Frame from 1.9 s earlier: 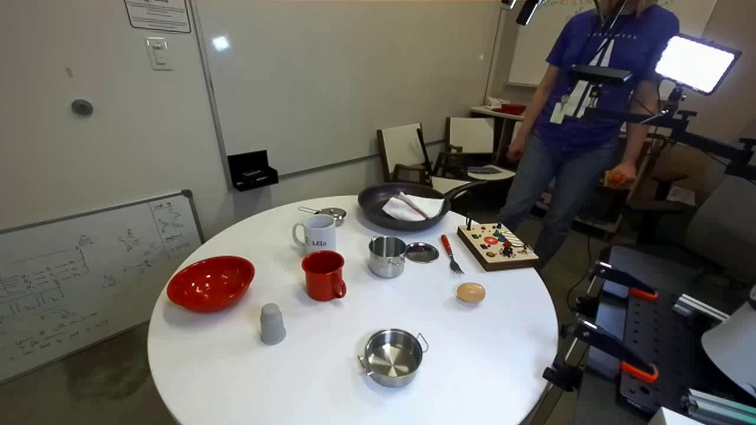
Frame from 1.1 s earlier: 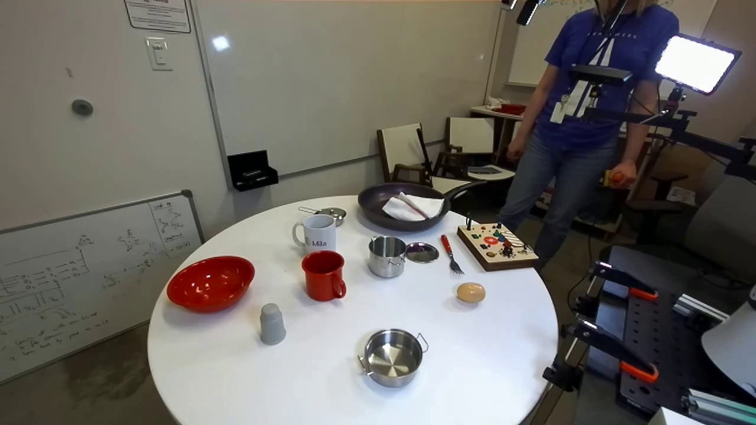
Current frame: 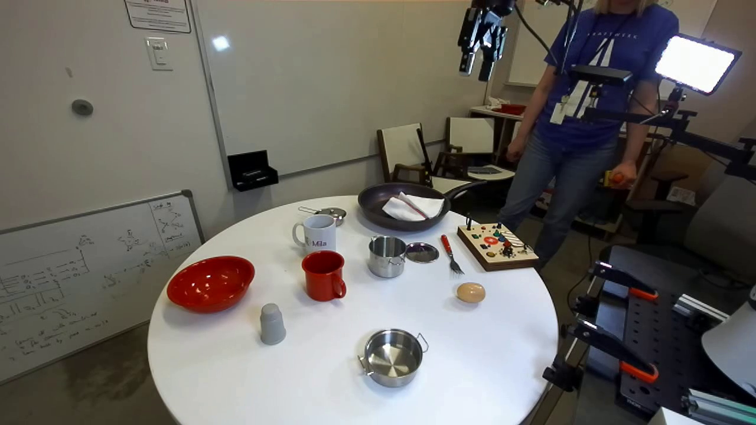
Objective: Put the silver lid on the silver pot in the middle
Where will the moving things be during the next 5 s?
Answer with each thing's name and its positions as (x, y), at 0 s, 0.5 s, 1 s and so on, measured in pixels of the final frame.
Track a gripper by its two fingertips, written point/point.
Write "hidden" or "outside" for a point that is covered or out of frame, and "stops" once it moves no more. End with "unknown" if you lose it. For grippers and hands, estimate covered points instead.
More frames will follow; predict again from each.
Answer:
gripper: (483, 81)/(465, 77) (464, 113)/(445, 111) (453, 158)/(432, 156) (451, 181)/(425, 182) (444, 192)/(414, 196) (440, 190)/(411, 193) (437, 198)/(408, 201) (435, 200)/(406, 204) (432, 206)/(401, 209) (436, 207)/(407, 212) (428, 211)/(400, 216)

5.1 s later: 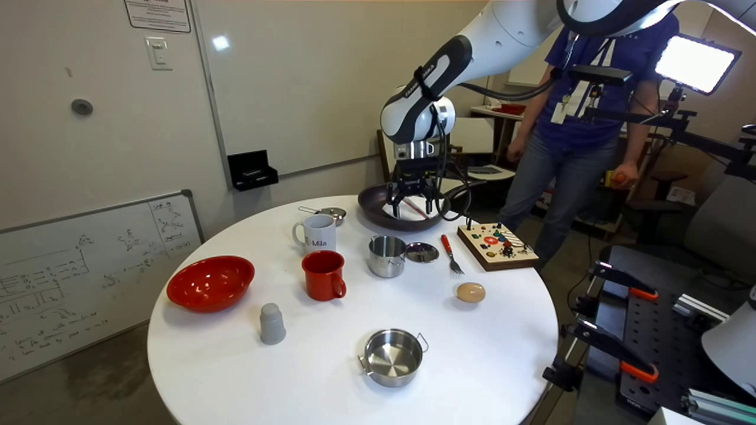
gripper: (428, 213)/(400, 217) (427, 219)/(399, 223) (427, 224)/(400, 228) (431, 236)/(402, 241) (433, 241)/(405, 245) (439, 241)/(411, 244) (437, 236)/(411, 240) (429, 234)/(403, 239) (431, 238)/(405, 244) (432, 243)/(406, 250) (434, 247)/(408, 254)

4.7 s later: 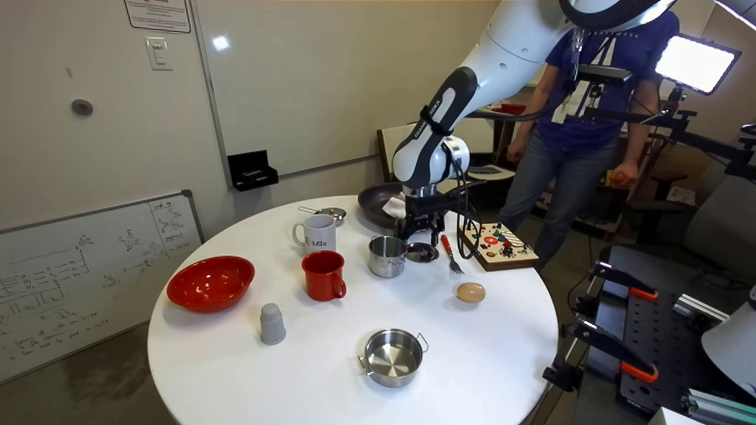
gripper: (433, 245)/(406, 252) (435, 248)/(409, 255) (437, 249)/(410, 256) (437, 250)/(414, 256) (435, 249)/(414, 255) (435, 245)/(414, 251) (432, 246)/(416, 251) (431, 247)/(417, 251) (429, 250)/(421, 252) stops

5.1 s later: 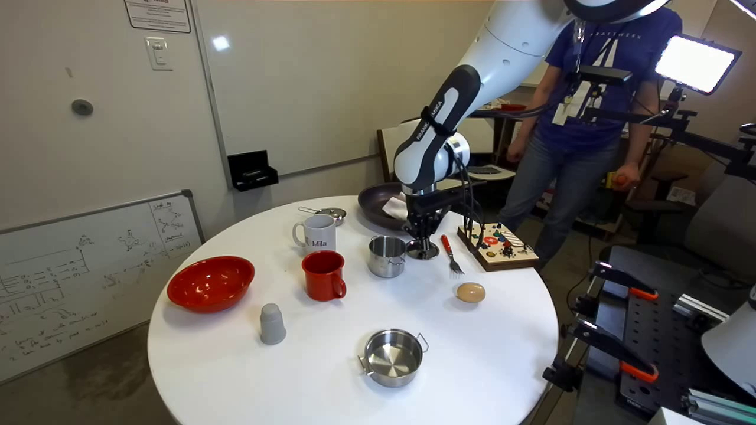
small silver lid: (422, 249) (423, 244) (424, 238) (426, 224) (424, 218) (416, 222) (412, 224) (407, 227) (401, 229) (397, 230) (392, 234)
gripper: (425, 248)/(424, 249) (427, 245)/(425, 245) (428, 237)/(426, 237) (431, 223)/(429, 223) (427, 216)/(426, 217) (422, 220)/(421, 221) (417, 222)/(416, 223) (412, 224)/(411, 225) (406, 227)/(405, 228) (402, 227)/(401, 228) (395, 232)/(395, 233)

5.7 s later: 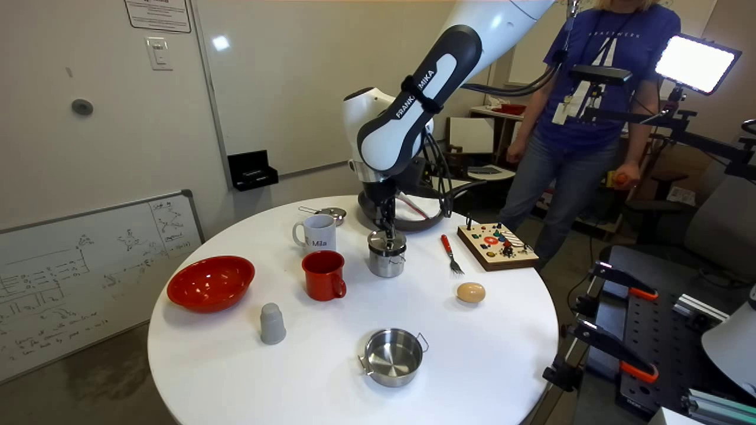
gripper: (391, 236)/(391, 237) (390, 235)/(390, 236) (387, 237)/(387, 239) (385, 238)/(385, 240) (387, 237)/(386, 238) (385, 237)/(385, 238) (386, 240)/(386, 241) (389, 241)/(388, 242) (391, 237)/(388, 246) (392, 226)/(386, 248) (401, 218)/(387, 240)

